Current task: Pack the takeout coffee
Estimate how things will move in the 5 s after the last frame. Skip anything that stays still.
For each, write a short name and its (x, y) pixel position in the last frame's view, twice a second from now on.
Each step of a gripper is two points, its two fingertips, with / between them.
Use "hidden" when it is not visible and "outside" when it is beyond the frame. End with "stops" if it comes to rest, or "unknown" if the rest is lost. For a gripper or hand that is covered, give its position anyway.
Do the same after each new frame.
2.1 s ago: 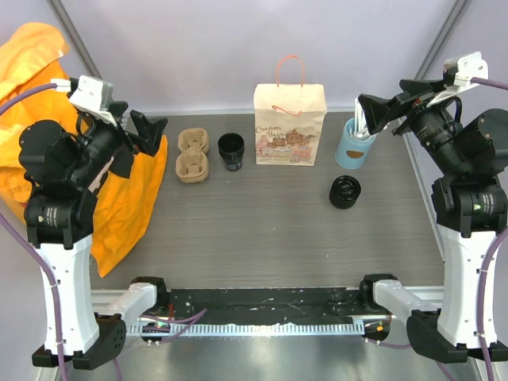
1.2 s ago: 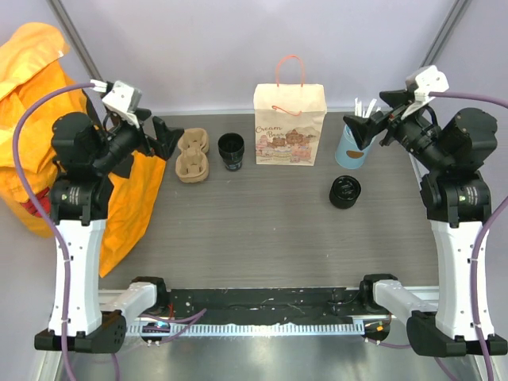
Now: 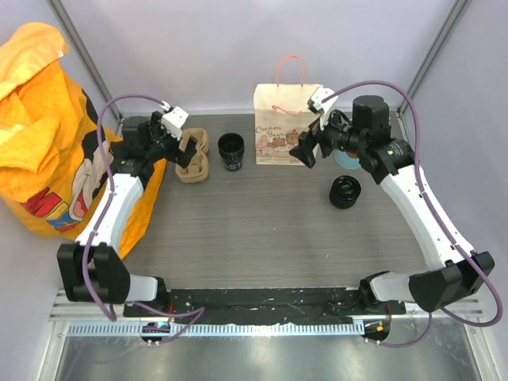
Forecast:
brown pulp cup carrier: (192, 154) (192, 154) (192, 154) (192, 155) (193, 156) (196, 175) (203, 202) stops
brown pulp cup carrier: (192, 156) (192, 156) (192, 156) (192, 157) (193, 158) (196, 178) (203, 204) stops
robot's left gripper: (173, 133)/(196, 150) (186, 145)/(200, 165) (188, 165)/(197, 187) (190, 171)/(196, 186) (194, 176)/(196, 184) (196, 199)/(197, 206) (211, 226)/(210, 236) (211, 212)/(211, 226) (174, 211)/(181, 222) (181, 203)/(187, 207) (174, 201)/(183, 205)
robot's right gripper: (291, 151)/(308, 127) (297, 158)/(315, 132) (297, 160)/(315, 134) (297, 161)/(315, 135) (296, 162)/(313, 137) (295, 163)/(312, 138) (291, 169)/(306, 143) (285, 175)/(298, 148) (278, 178)/(290, 150) stops

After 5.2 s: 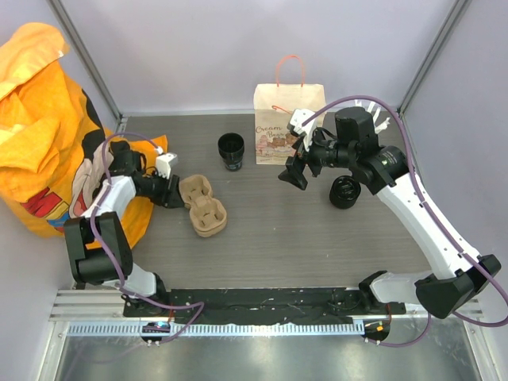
brown pulp cup carrier: (203, 205) (215, 202) (234, 205) stops
brown pulp cup carrier: (203, 207) (215, 205) (234, 207) stops
robot's left gripper: (175, 200)/(184, 204) (193, 194)/(200, 199) (219, 196)/(225, 202) (204, 184)/(212, 190) (195, 189)/(203, 195) (190, 191)/(199, 197) stops
robot's right gripper: (279, 176)/(292, 148) (276, 179)/(287, 150) (260, 191)/(268, 163) (245, 199)/(251, 174) (234, 214)/(237, 190) (236, 214)/(238, 191) (236, 208)/(237, 197) (237, 209)/(238, 199) (235, 209)/(237, 196) stops

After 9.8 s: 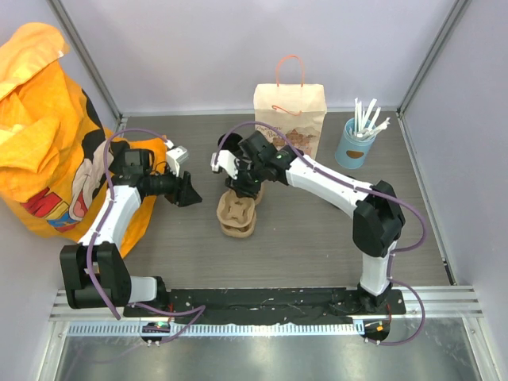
brown pulp cup carrier: (240, 194) (263, 172) (302, 166) (317, 164) (317, 166) (317, 166) (317, 166) (317, 166) (317, 166) (317, 166) (319, 160)
brown pulp cup carrier: (242, 206) (242, 206) (242, 206) (243, 204) (243, 204) (239, 204) (225, 204) (194, 188) (192, 158) (191, 151) (191, 149)
robot's left gripper: (193, 193)/(201, 199) (207, 197)/(213, 208) (240, 197)/(239, 213) (241, 202)/(238, 217) (245, 196)/(242, 212) (248, 199)/(245, 211) (227, 200)/(225, 212) (193, 183)/(194, 195) (192, 148)/(195, 159) (192, 144)/(195, 157) (185, 121)/(193, 135)
robot's right gripper: (238, 195)/(240, 187) (262, 173)/(265, 164) (303, 166)/(307, 157) (320, 163)/(325, 154) stops

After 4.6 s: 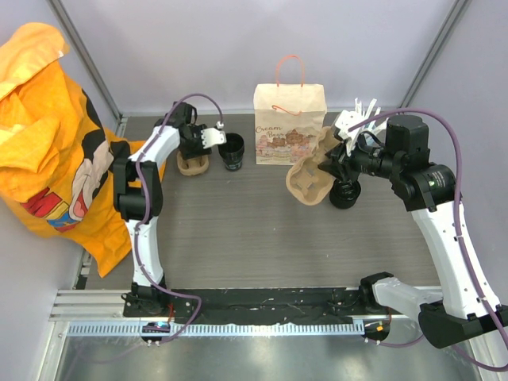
brown pulp cup carrier: (317, 166) (319, 157) (324, 144) (327, 136) (328, 136) (328, 137) (327, 137) (327, 137) (327, 136) stops
paper bag with orange handles: (289, 124) (289, 124) (289, 124) (289, 124) (291, 124) (292, 124) (291, 126) (287, 136) (280, 152) (282, 164) (285, 166)
robot's left gripper: (192, 144)/(195, 157) (182, 112)/(195, 128) (229, 58)/(252, 78) (242, 68)/(262, 85) (250, 73)/(265, 87) (262, 89)/(269, 96) (267, 95)/(268, 96) (256, 110)/(257, 110) (252, 120)/(252, 121) (252, 136)/(257, 138) (253, 119)/(271, 133)
robot's right gripper: (320, 164)/(326, 155) (322, 162)/(328, 153) (328, 138)/(335, 130) (332, 134)/(340, 126) (333, 134)/(341, 126) (333, 134)/(341, 127) (333, 134)/(341, 127) (332, 135)/(340, 127) (332, 132)/(340, 124) stops

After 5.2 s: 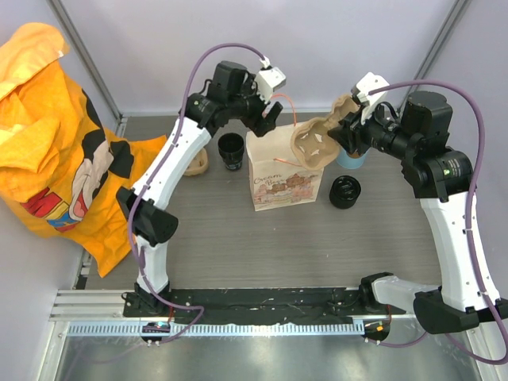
brown pulp cup carrier: (326, 133) (326, 132) (325, 132) (323, 132) (320, 131) (311, 123) (300, 120) (293, 131) (287, 142) (284, 148) (284, 150)
paper bag with orange handles: (285, 166) (285, 166) (285, 166) (285, 166) (282, 165) (286, 171) (288, 171) (285, 175) stops
robot's left gripper: (259, 108)/(275, 126) (256, 110)/(264, 130) (262, 123)/(267, 136) (260, 133)/(261, 139) (262, 137)/(262, 138) (262, 148)/(262, 148) (262, 147)/(262, 147) (258, 161)/(259, 162) (257, 166)/(257, 166) stops
robot's right gripper: (331, 130)/(339, 122) (331, 130)/(338, 122) (330, 129)/(338, 121) (328, 129)/(336, 121) (327, 129)/(334, 121) (317, 120)/(324, 113) (305, 116)/(311, 110) (296, 127)/(301, 123) (292, 139)/(296, 134) (289, 144)/(293, 139) (289, 144)/(293, 139)

